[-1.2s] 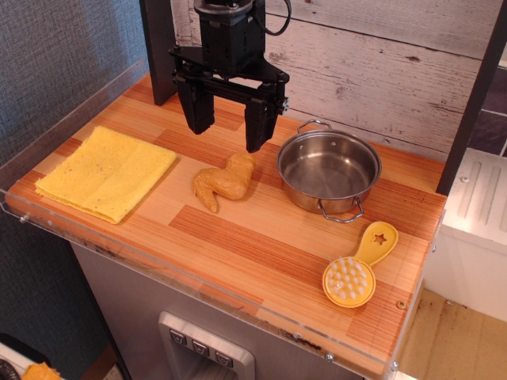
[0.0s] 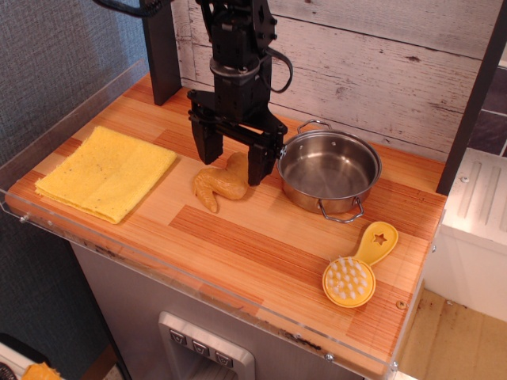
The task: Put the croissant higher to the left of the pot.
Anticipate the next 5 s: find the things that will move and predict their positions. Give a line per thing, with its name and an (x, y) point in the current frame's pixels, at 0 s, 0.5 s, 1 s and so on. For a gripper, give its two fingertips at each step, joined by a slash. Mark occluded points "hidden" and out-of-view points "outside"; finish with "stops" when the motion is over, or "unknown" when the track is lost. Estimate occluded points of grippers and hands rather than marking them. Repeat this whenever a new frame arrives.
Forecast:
orange-brown toy chicken wing: (224, 180) (222, 180) (219, 179) (217, 177) (218, 177) (183, 149) (162, 118) (164, 120) (167, 118) (186, 117) (217, 124)
black robot gripper: (208, 163)/(254, 184) (204, 169)/(248, 192) (201, 173)/(243, 196) (203, 172)/(244, 195) (204, 172)/(245, 195) (168, 144)/(211, 164) (145, 115)/(188, 130) (145, 118)/(189, 131) (148, 116)/(193, 129) (167, 106)/(211, 119) (199, 89)/(244, 101)

